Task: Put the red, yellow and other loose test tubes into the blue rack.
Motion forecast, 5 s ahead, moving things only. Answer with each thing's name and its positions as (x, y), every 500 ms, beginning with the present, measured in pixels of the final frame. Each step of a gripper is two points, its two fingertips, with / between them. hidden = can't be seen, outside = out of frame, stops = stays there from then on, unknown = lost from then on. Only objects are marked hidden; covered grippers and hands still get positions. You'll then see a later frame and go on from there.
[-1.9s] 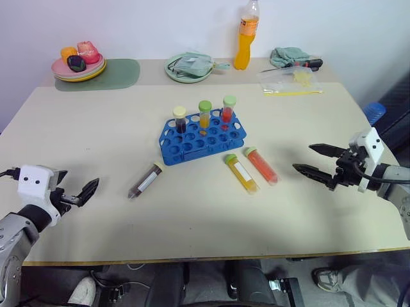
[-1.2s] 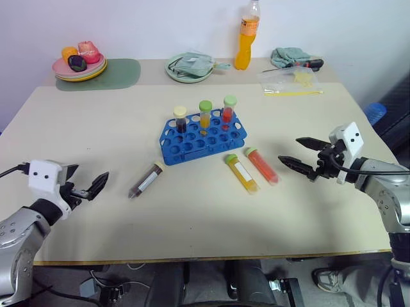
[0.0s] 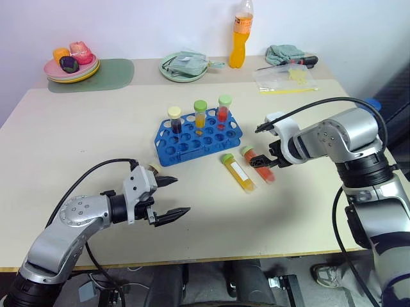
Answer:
red liquid test tube: (258, 165) (246, 139) (234, 113) (231, 109) (230, 113) (231, 116) (233, 120) (233, 126) (231, 127) stops
yellow liquid test tube: (238, 173) (238, 173) (238, 173) (236, 173) (236, 173) (236, 173) (237, 173) (239, 173) (237, 173) (235, 169) (208, 136)
left gripper: (178, 180)/(191, 208) (173, 170)/(189, 195) (167, 160)/(186, 182) (170, 153)/(189, 175) (170, 153)/(190, 175) (170, 153)/(190, 175) (169, 160)/(186, 184) (166, 171)/(179, 198) (168, 177)/(180, 205) (169, 178)/(182, 206) (163, 173)/(179, 199)
right gripper: (259, 157)/(250, 164) (250, 133)/(238, 138) (241, 108)/(226, 112) (238, 104)/(224, 107) (237, 109)/(223, 112) (238, 111)/(222, 115) (242, 124)/(220, 134) (242, 145)/(222, 160) (243, 162)/(227, 172) (239, 164)/(229, 171) (214, 133)/(201, 140)

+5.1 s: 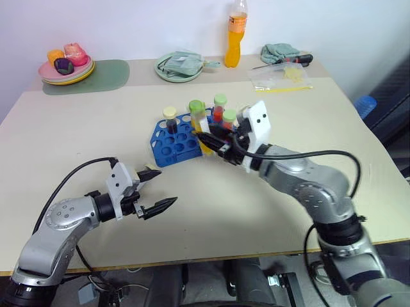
yellow liquid test tube: (202, 129) (199, 119) (202, 121) (203, 123) (206, 124) (207, 125) (208, 127) (208, 134) (205, 134) (206, 134) (210, 133)
dark liquid test tube: (137, 183) (140, 182) (140, 182) (140, 182) (140, 182) (140, 182) (140, 182) (142, 182) (140, 182) (141, 181) (141, 151)
left gripper: (162, 171)/(178, 198) (160, 169)/(177, 194) (156, 167)/(174, 191) (155, 166)/(174, 190) (155, 166)/(174, 190) (156, 166)/(174, 189) (156, 166)/(174, 189) (144, 160)/(165, 181) (138, 173)/(149, 178) (140, 175)/(149, 185) (140, 147)/(149, 154)
right gripper: (208, 125)/(193, 133) (204, 113)/(192, 119) (208, 116)/(195, 121) (210, 118)/(197, 124) (212, 120)/(199, 126) (213, 122)/(200, 127) (215, 124)/(201, 129) (218, 115)/(196, 132) (215, 136)/(205, 167) (204, 141)/(193, 173) (208, 146)/(196, 176)

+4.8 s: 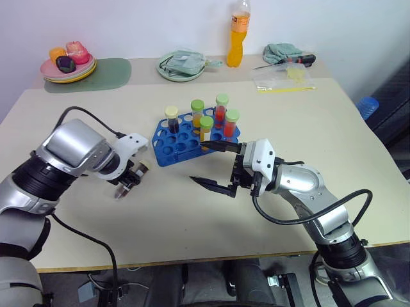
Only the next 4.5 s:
red liquid test tube: (230, 127) (240, 128) (236, 127) stops
yellow liquid test tube: (206, 133) (216, 134) (211, 134) stops
dark liquid test tube: (133, 179) (154, 109) (193, 117) (191, 122) (189, 127) (188, 129) (187, 129) (186, 131) (185, 136) (186, 139)
left gripper: (133, 174)/(140, 182) (150, 106)/(164, 112) (188, 111)/(202, 114) (186, 117)/(200, 120) (184, 123)/(198, 125) (183, 125)/(196, 127) (182, 126)/(195, 128) (178, 127)/(194, 130) (169, 128)/(191, 136) (146, 136)/(172, 151)
right gripper: (199, 143)/(189, 177) (221, 150)/(206, 175) (241, 148)/(224, 167) (241, 148)/(223, 167) (240, 148)/(223, 167) (240, 149)/(223, 168) (241, 150)/(223, 169) (243, 150)/(226, 170) (247, 149)/(231, 169) (267, 146)/(250, 166)

